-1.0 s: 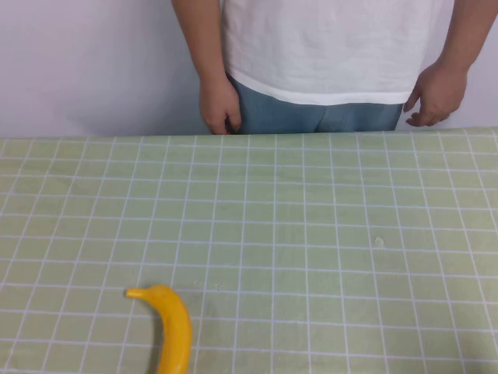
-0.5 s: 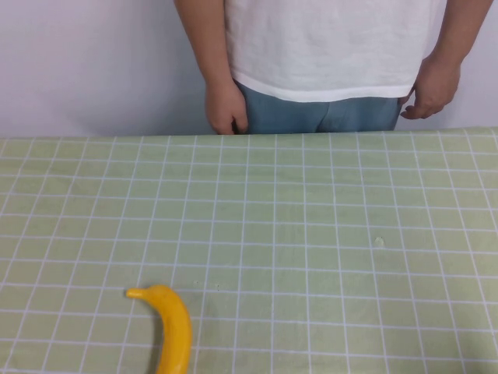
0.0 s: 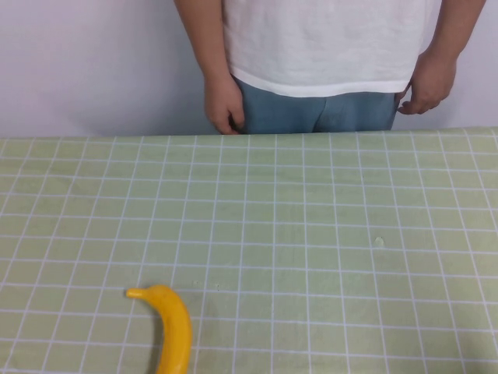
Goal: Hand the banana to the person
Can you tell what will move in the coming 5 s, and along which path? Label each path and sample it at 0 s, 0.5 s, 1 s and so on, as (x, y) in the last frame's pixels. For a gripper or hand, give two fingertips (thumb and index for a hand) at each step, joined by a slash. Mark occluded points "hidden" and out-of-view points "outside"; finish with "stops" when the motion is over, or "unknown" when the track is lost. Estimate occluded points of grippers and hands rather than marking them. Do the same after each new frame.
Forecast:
yellow banana: (173, 340) (173, 340) (173, 340) (173, 340) (173, 340) (173, 340) (173, 340) (173, 340) (173, 340) (160, 315) (161, 216)
human hand on the left: (240, 126)/(237, 134) (240, 127)/(236, 135) (241, 128)/(234, 135) (241, 129)/(233, 136) (241, 130)/(234, 136) (241, 130)/(234, 136) (241, 130)/(234, 136) (240, 130)/(234, 136) (241, 130)/(235, 135) (244, 136)/(251, 144) (226, 150)/(255, 181)
robot's left gripper: outside outside outside outside outside (83, 295)/(83, 295) (138, 339)/(143, 341) outside outside outside (109, 244)/(126, 262)

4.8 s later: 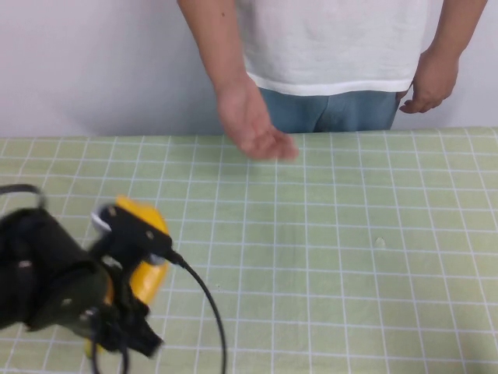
yellow banana: (138, 277) (195, 126) (222, 138) (244, 148) (244, 148) (244, 147) stops
human hand on the left: (247, 148)/(272, 157) (195, 153)/(228, 217) (183, 154)/(231, 209) (184, 155)/(234, 197) (226, 150)/(235, 171) (231, 153)/(235, 160) (234, 152)/(237, 156) stops
human hand on the right: (398, 98)/(400, 108) (409, 94)/(411, 105) (407, 94)/(409, 105) (405, 94)/(407, 105) stops
robot's left gripper: (114, 315)/(132, 329) (144, 161)/(155, 185) (205, 159)/(207, 181) (206, 151)/(222, 192) (136, 132)/(145, 144) (78, 309)/(78, 309) (59, 327)/(59, 328) (52, 295)/(52, 295) (31, 220)/(31, 220) outside (19, 359)/(19, 359)

